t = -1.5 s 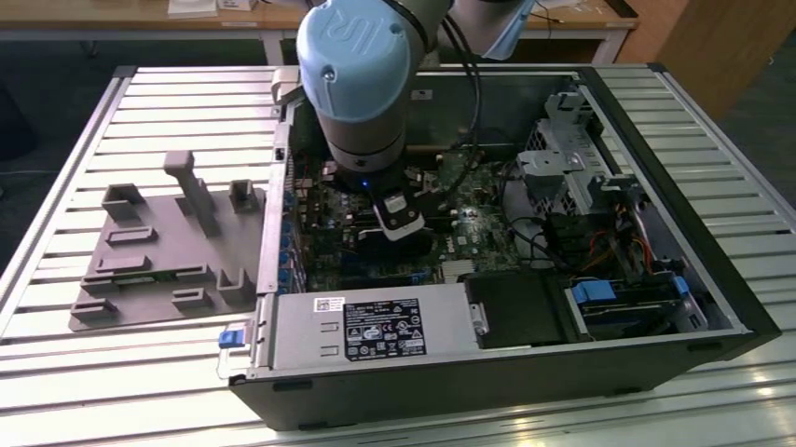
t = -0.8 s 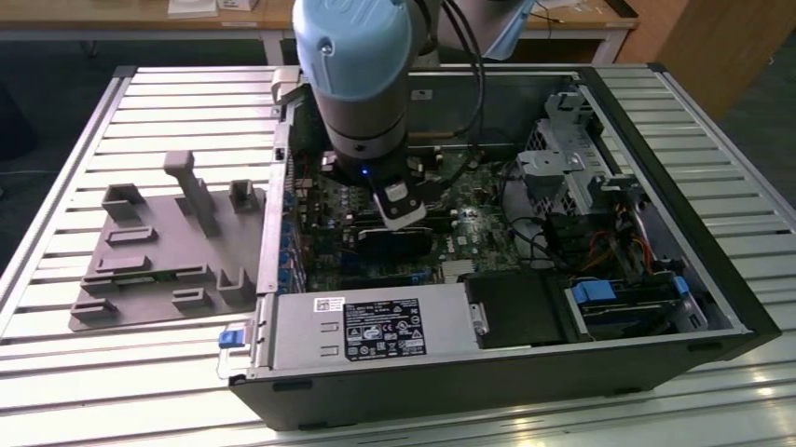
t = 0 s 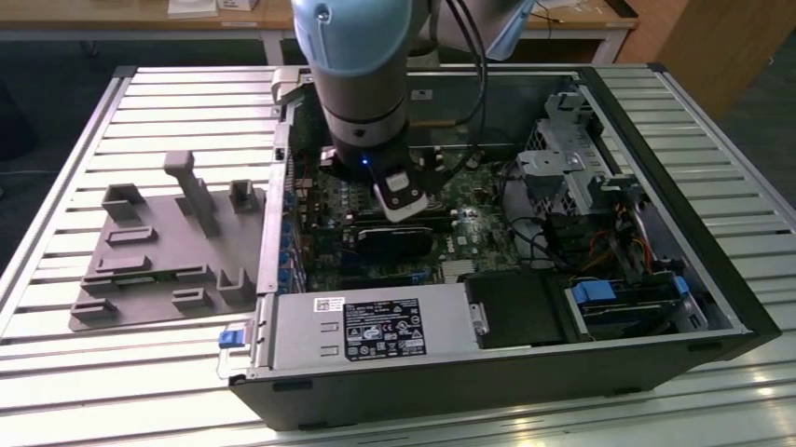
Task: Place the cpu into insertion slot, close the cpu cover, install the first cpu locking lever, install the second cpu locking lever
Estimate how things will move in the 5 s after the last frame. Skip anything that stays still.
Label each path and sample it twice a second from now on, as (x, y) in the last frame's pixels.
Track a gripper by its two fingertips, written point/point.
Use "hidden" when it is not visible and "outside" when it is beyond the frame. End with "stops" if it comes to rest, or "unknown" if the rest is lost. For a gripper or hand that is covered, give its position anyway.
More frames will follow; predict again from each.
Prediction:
gripper: (379, 200)/(378, 200) (382, 204)/(382, 204) (390, 205)/(390, 205) (396, 204)/(395, 204) (400, 202)/(399, 202) (404, 201)/(404, 201) (409, 201)/(408, 201) (411, 201)/(411, 201) (412, 197)/(412, 197) stops

